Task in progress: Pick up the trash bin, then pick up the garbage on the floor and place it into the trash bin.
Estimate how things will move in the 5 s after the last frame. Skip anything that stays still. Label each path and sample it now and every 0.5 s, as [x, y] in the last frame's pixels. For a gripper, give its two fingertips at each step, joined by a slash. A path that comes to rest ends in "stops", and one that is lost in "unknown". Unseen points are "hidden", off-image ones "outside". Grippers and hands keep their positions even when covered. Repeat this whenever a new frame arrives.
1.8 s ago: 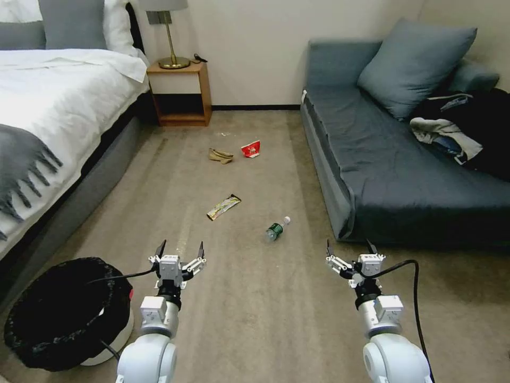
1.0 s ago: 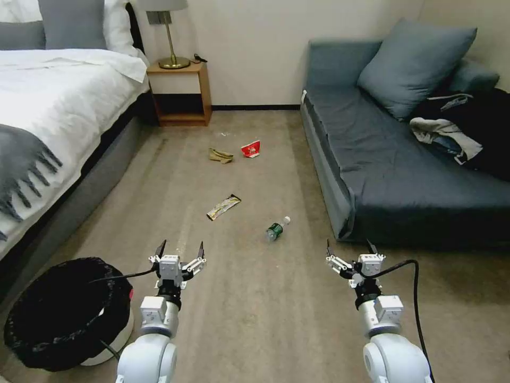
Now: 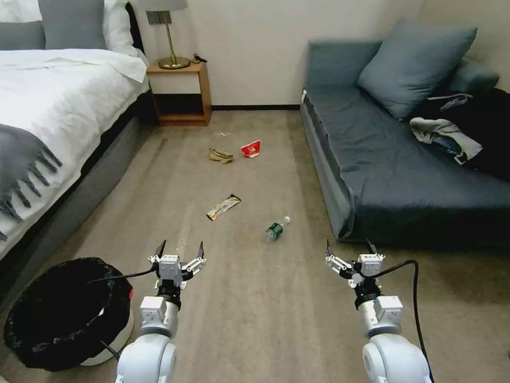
trash bin with black liner: [69, 314] [69, 316] [68, 318] [67, 321] [68, 322] [69, 313] [72, 313] [87, 305] [115, 276] [124, 270] [134, 269]
robot's left gripper: [166, 242]/[202, 243] [111, 249]/[149, 239] [68, 282]/[102, 253] [68, 343]/[93, 300] [76, 351]/[98, 307] [57, 356]/[83, 310] [66, 370]/[85, 331] [75, 349]/[82, 336] [79, 302]/[80, 301] [85, 280]/[87, 279] [92, 269]/[93, 269]
robot's right gripper: [366, 239]/[328, 241] [342, 243]/[305, 247] [346, 231]/[310, 245] [341, 233]/[306, 246] [340, 234]/[306, 248] [337, 238]/[303, 252] [334, 239]/[300, 253] [337, 241]/[302, 252] [334, 238]/[300, 245] [345, 231]/[308, 238] [339, 234]/[304, 241]

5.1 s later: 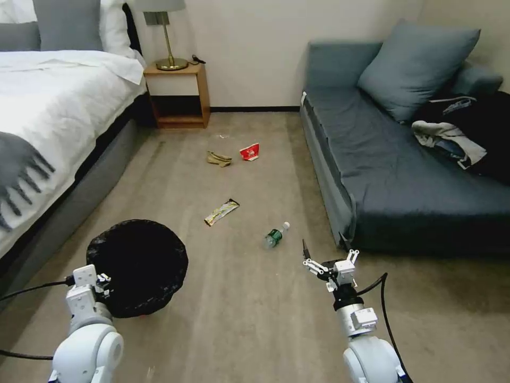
trash bin with black liner: [137, 268] [135, 267] [132, 265] [129, 264] [126, 265] [130, 264] [131, 265] [135, 269] [145, 268] [147, 267] [140, 266]
plastic bottle with green label: [276, 236] [277, 255] [278, 274] [281, 310] [281, 309] [283, 309] [282, 302] [230, 251] [174, 243] [155, 252] [141, 265]
yellow and silver snack wrapper: [222, 212] [219, 227] [217, 243] [213, 271] stops
crumpled brown paper: [219, 160] [217, 168] [214, 177] [212, 192] stops
flattened red paper cup: [250, 152] [249, 160] [249, 168] [248, 183] stops
robot's left gripper: [93, 268]/[95, 268] [92, 268]/[93, 268] [89, 266]/[90, 266] [85, 266]/[86, 265] [82, 267]/[83, 266] [86, 266]/[87, 265] [86, 266]/[87, 266] [94, 271]/[95, 270] [105, 271]/[106, 270] stops
robot's right gripper: [340, 234]/[304, 241] [336, 233]/[301, 241] [328, 235]/[295, 243] [316, 238]/[285, 248] [301, 278]/[272, 281] [300, 302]/[273, 306] [293, 308]/[279, 310] [241, 249]/[236, 250] [176, 250]/[170, 253] [159, 258]/[151, 263] [181, 249]/[157, 265]

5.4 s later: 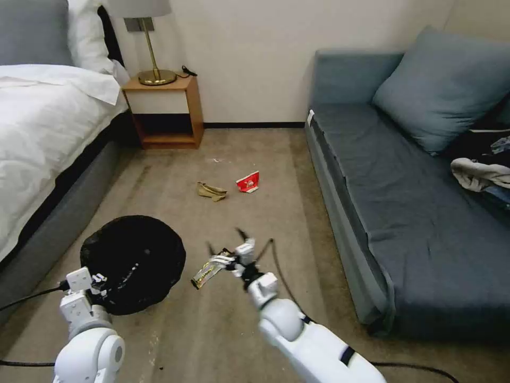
trash bin with black liner: [133, 265] [128, 266] [122, 267] [122, 265] [124, 264] [128, 267] stops
plastic bottle with green label: [129, 275] [124, 276] [118, 276] [118, 275] [120, 274] [124, 277] stops
yellow and silver snack wrapper: [214, 268] [212, 272] [211, 276] [208, 310] [205, 334] [205, 332] [205, 332] [203, 331] [202, 329] stops
crumpled brown paper: [212, 192] [211, 194] [211, 196] [208, 213] [206, 226] stops
flattened red paper cup: [248, 183] [248, 185] [248, 186] [248, 202] [248, 214] stops
robot's left gripper: [93, 267]/[94, 266] [79, 271]/[80, 271] [78, 270]/[79, 269] [79, 268]/[80, 268] [80, 268]/[81, 267] [85, 271]/[86, 271] stops
robot's right gripper: [222, 230]/[193, 245] [294, 240]/[265, 253] [297, 241]/[267, 253] [293, 240]/[264, 252] [271, 244]/[246, 263] [241, 271]/[232, 301] [222, 294]/[220, 326] [216, 303]/[215, 327] [220, 307]/[220, 318] [218, 316]/[218, 316] [216, 310]/[216, 310]

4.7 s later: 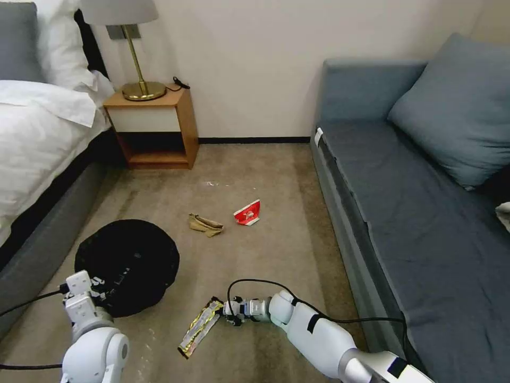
yellow and silver snack wrapper: [201, 327] [202, 327] [201, 327] [201, 327] [201, 327] [200, 324] [199, 321] [192, 287] [184, 244] [156, 237] [127, 269]
robot's right gripper: [217, 313]/[217, 313] [219, 306]/[218, 314] [222, 296]/[219, 321] [221, 291]/[214, 320] [219, 291]/[206, 316] [224, 296]/[214, 313] [219, 302]/[217, 306] [216, 297]/[216, 297] [219, 226]/[219, 227] [169, 246]/[169, 246] [147, 280]/[147, 280]

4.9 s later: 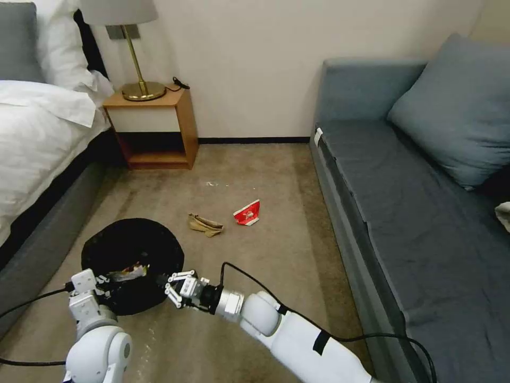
trash bin with black liner: [132, 266] [135, 266] [133, 266] [131, 265] [127, 263] [124, 263] [122, 262] [121, 262] [122, 262] [124, 262] [126, 262]
plastic bottle with green label: [127, 276] [131, 275] [129, 275] [127, 274] [123, 272] [121, 271] [118, 271] [118, 270] [119, 270] stops
yellow and silver snack wrapper: [127, 273] [124, 254] [136, 271] [145, 285] [140, 284] [138, 284] [135, 283] [134, 282] [135, 282] [138, 282] [139, 283]
crumpled brown paper: [206, 226] [206, 226] [206, 226] [206, 226] [206, 226] [204, 235] [197, 268] [193, 294] [190, 307] stops
flattened red paper cup: [248, 214] [248, 214] [248, 214] [248, 214] [248, 214] [247, 222] [246, 252] [246, 276] [246, 289] [247, 287] [249, 286]
robot's left gripper: [90, 270]/[91, 270] [92, 270]/[93, 270] [92, 271]/[93, 270] [88, 269]/[89, 268] [81, 266]/[82, 266] [80, 266]/[81, 266] [78, 268]/[79, 267] [77, 266]/[78, 266] [76, 266]/[77, 266] [82, 266]/[84, 265] [81, 267]/[82, 266]
robot's right gripper: [149, 277]/[149, 277] [137, 260]/[137, 260] [146, 257]/[141, 266] [180, 220]/[161, 244] [271, 212]/[242, 231] [304, 225]/[271, 238] [299, 227]/[267, 239] [293, 226]/[262, 238] [254, 238]/[230, 258] [219, 286]/[202, 313] [216, 294]/[199, 321]

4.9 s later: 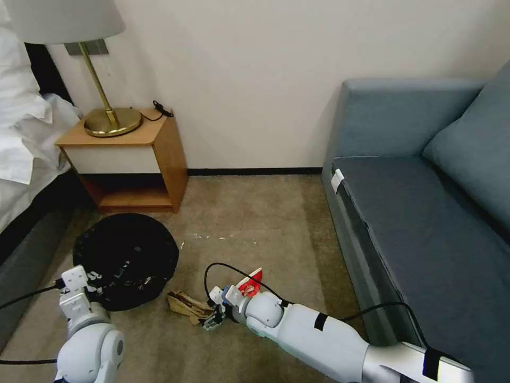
crumpled brown paper: [190, 307] [190, 307] [189, 310] [188, 301] [196, 270] [184, 244] [145, 253] [141, 259] [143, 265] [145, 271] [143, 271]
robot's left gripper: [82, 266]/[83, 266] [81, 270]/[82, 269] [85, 268]/[86, 267] [82, 269]/[84, 268] [81, 268]/[82, 267] [84, 266]/[85, 266] [92, 265]/[93, 265] [93, 266]/[94, 265] [94, 266]/[95, 265] [92, 267]/[93, 267] [88, 267]/[89, 267]
robot's right gripper: [216, 292]/[198, 318] [216, 296]/[201, 323] [218, 299]/[209, 317] [211, 307]/[210, 308] [216, 283]/[216, 283] [220, 249]/[220, 250] [176, 267]/[176, 267] [168, 256]/[168, 256] [155, 246]/[150, 255] [179, 235]/[162, 260] [197, 221]/[171, 244]

